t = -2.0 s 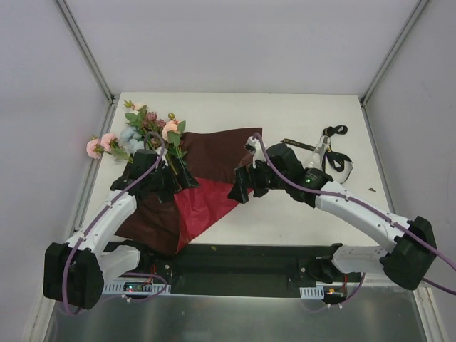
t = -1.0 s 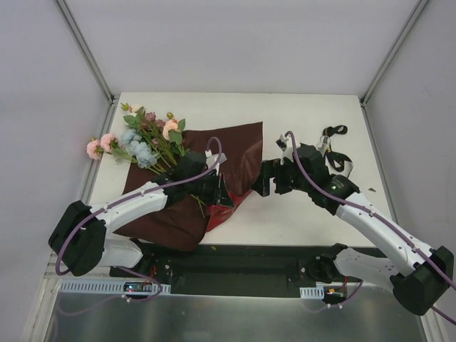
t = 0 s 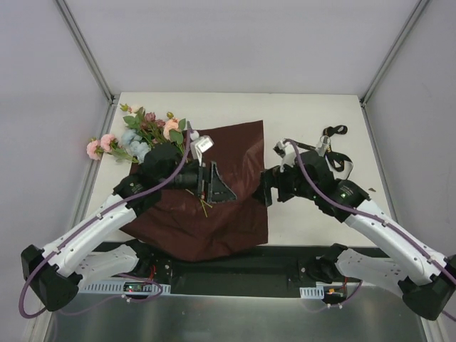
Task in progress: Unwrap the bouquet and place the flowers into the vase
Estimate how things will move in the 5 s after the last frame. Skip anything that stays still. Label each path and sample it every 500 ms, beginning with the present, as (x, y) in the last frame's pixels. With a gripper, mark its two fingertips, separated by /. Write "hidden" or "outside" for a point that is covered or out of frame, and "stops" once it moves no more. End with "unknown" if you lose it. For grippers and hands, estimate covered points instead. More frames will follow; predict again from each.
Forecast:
peach rose stem: (182, 154) (182, 154) (182, 154) (182, 154) (182, 155) (183, 157) (185, 157) (187, 157) (189, 140) (197, 128) (221, 134)
robot's left gripper: (226, 189)/(236, 195) (190, 165)/(202, 161) (185, 170)/(197, 166) (192, 171)/(198, 170) (191, 172)/(197, 171) (188, 176)/(195, 175) (186, 177)/(193, 176) (186, 176)/(194, 175) (194, 171)/(194, 171) (200, 157)/(200, 157) (226, 178)/(227, 178)
robot's right gripper: (252, 195)/(272, 185) (235, 215)/(247, 207) (259, 212)/(272, 204) (270, 210)/(283, 203) (270, 211)/(283, 204) (269, 211)/(281, 204) (269, 211)/(281, 205) (268, 212)/(280, 205) (267, 212)/(279, 205) (245, 194)/(264, 185) (230, 175)/(246, 168)

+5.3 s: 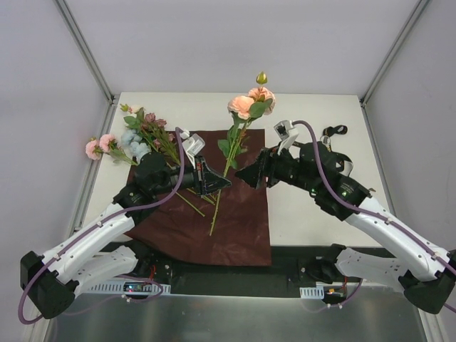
peach rose stem: (238, 138) (245, 139) (262, 123) (348, 82) (399, 57) (387, 62) (369, 76) (350, 90) (346, 90) (342, 95) (337, 99)
robot's left gripper: (231, 181)/(231, 181) (234, 184)/(234, 184) (226, 175)/(235, 187) (207, 166)/(224, 177) (203, 169)/(222, 179) (204, 170)/(223, 179) (203, 171)/(222, 179) (201, 171)/(220, 179) (201, 172)/(221, 179) (202, 172)/(221, 179) (199, 176)/(220, 179)
robot's right gripper: (236, 173)/(248, 167) (226, 171)/(235, 167) (244, 153)/(244, 153) (369, 83)/(369, 83) (364, 85)/(365, 85) (361, 83)/(361, 83) (345, 100)/(345, 100) (332, 112)/(334, 112) (328, 115)/(331, 115) (322, 128)/(332, 129) (315, 144)/(340, 149)

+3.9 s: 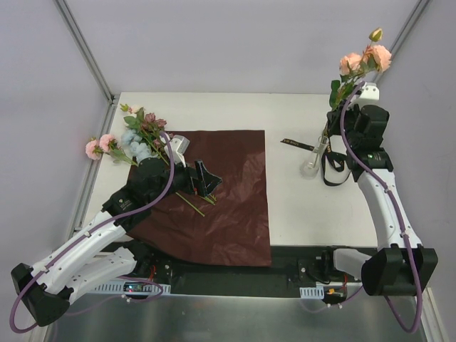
peach rose stem: (347, 90) (342, 94) (338, 98) (333, 103) stops
mauve rose stem: (170, 150) (170, 150) (170, 150) (170, 150) (170, 150) (170, 150) (170, 150) (178, 134) (193, 123) (244, 144) (272, 141)
robot's left gripper: (201, 172)/(221, 179) (202, 172)/(221, 179) (201, 176)/(222, 180) (172, 171)/(192, 162) (160, 177)/(177, 167) (173, 169)/(184, 161) (180, 170)/(186, 166) (182, 163)/(182, 163) (202, 147)/(202, 147) (244, 183)/(244, 183) (250, 191)/(250, 191)
robot's right gripper: (329, 113)/(332, 113) (324, 128)/(330, 128) (316, 139)/(341, 143) (314, 168)/(341, 173) (303, 191)/(328, 193) (297, 199)/(321, 199) (298, 200)/(322, 200) (297, 201)/(321, 201) (282, 196)/(303, 195) (247, 178)/(262, 169) (253, 170)/(260, 167)

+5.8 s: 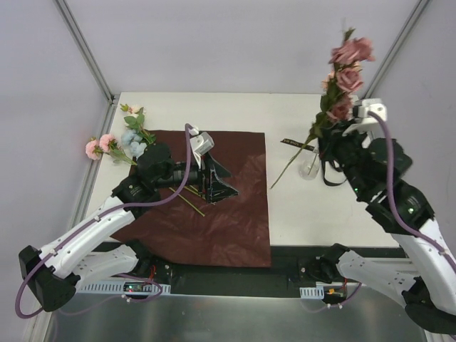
mauve rose stem: (329, 105) (381, 54) (367, 60) (348, 69) (334, 86) (325, 99) (323, 104) stops
robot's left gripper: (232, 174)/(239, 190) (228, 174)/(237, 191) (226, 173)/(235, 191) (225, 176)/(234, 192) (225, 176)/(235, 192) (225, 176)/(235, 192) (225, 176)/(235, 192) (218, 170)/(233, 182) (168, 169)/(185, 158) (169, 164)/(179, 156) (168, 172)/(175, 166)
robot's right gripper: (317, 125)/(317, 125) (370, 87)/(370, 87) (366, 78)/(366, 78) (350, 87)/(350, 87) (335, 108)/(335, 108) (327, 119)/(327, 119) (322, 125)/(336, 124) (325, 142)/(353, 144) (284, 194)/(304, 192) (288, 202)/(308, 197) (291, 202)/(311, 199)

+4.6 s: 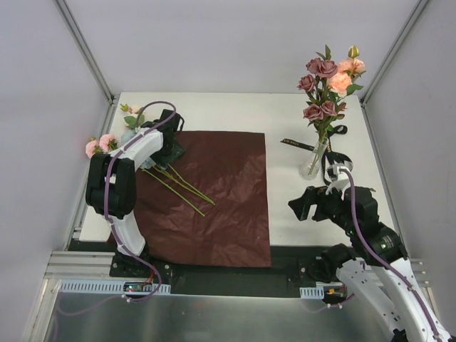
cream rose stem: (156, 146) (156, 146) (151, 142) (199, 146) (221, 160) (222, 174) (220, 153) (271, 106) (364, 69) (393, 45) (384, 42)
robot's left gripper: (167, 168)/(177, 160) (169, 172)/(174, 168) (168, 157)/(168, 157) (200, 150)/(200, 150) (208, 181)/(209, 181) (206, 191)/(206, 191) (202, 194)/(207, 195) (195, 178)/(208, 182) (199, 177)/(212, 180) stops
robot's right gripper: (290, 202)/(310, 198) (291, 203)/(312, 200) (292, 203)/(313, 201) (281, 189)/(300, 189) (233, 176)/(248, 185) (215, 167)/(222, 175) (212, 161)/(212, 161) (251, 141)/(251, 141) (359, 90)/(359, 90) (382, 57)/(382, 57) (371, 49)/(371, 49)

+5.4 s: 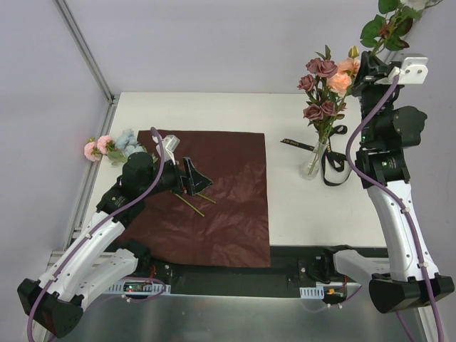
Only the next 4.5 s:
cream rose stem: (383, 46) (370, 68) (365, 83) (364, 98) (374, 106) (380, 116) (380, 122) (378, 123) stops
robot's left gripper: (197, 178)/(211, 181) (196, 178)/(211, 181) (196, 178)/(211, 181) (195, 178)/(210, 182) (194, 180)/(210, 182) (189, 174)/(207, 170) (155, 173)/(172, 159) (165, 183)/(173, 173) (170, 183)/(175, 177) (174, 177)/(174, 176)
robot's right gripper: (368, 51)/(368, 51) (351, 82)/(351, 82) (347, 96)/(347, 96) (340, 111)/(345, 111) (330, 124)/(355, 128) (329, 141)/(357, 147) (298, 187)/(320, 190) (297, 198)/(318, 198) stops

